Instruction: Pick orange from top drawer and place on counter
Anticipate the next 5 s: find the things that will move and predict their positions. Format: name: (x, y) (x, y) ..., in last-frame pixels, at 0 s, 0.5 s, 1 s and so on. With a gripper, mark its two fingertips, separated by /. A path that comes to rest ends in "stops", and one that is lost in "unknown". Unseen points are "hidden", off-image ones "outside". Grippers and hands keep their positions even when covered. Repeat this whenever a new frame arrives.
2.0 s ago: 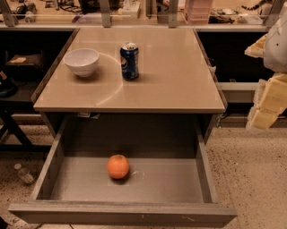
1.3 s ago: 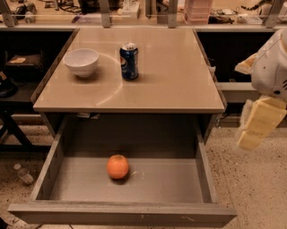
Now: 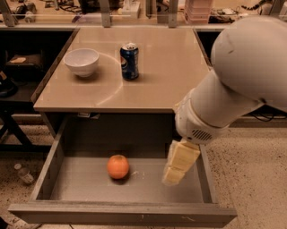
robot gripper: (168, 184)/(174, 108) (155, 184)/(161, 111) (143, 185)/(151, 118) (132, 187)/(143, 125) (125, 187)/(137, 132) (118, 190)/(130, 139) (110, 196)/(123, 148) (105, 197)/(118, 151) (103, 198)/(116, 153) (102, 197)/(114, 155) (103, 192)/(113, 157)

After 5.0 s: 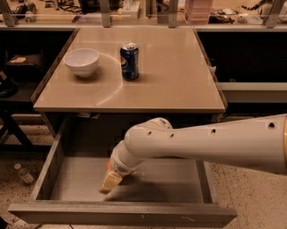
orange: (118, 167) (116, 171) (123, 165) (134, 155) (154, 136) (170, 114) (183, 94) (187, 83) (192, 77) (190, 78) (189, 79)
robot gripper: (103, 192)/(113, 157) (105, 186)/(112, 162) (112, 177)/(119, 157) (122, 166)/(130, 146) (140, 148)/(149, 126) (156, 124)/(164, 104) (170, 104)/(178, 85) (176, 91)/(183, 74) (180, 84)/(188, 68) (179, 85)/(186, 69) (177, 85)/(185, 69)

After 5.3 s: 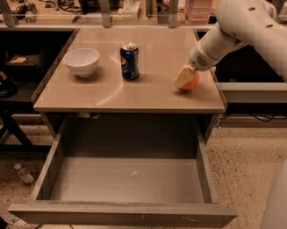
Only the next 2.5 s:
robot gripper: (176, 85)/(184, 70) (176, 85)/(184, 70) (175, 89)/(186, 65) (183, 86)/(199, 53) (211, 67)/(229, 32) (229, 55)/(249, 18)

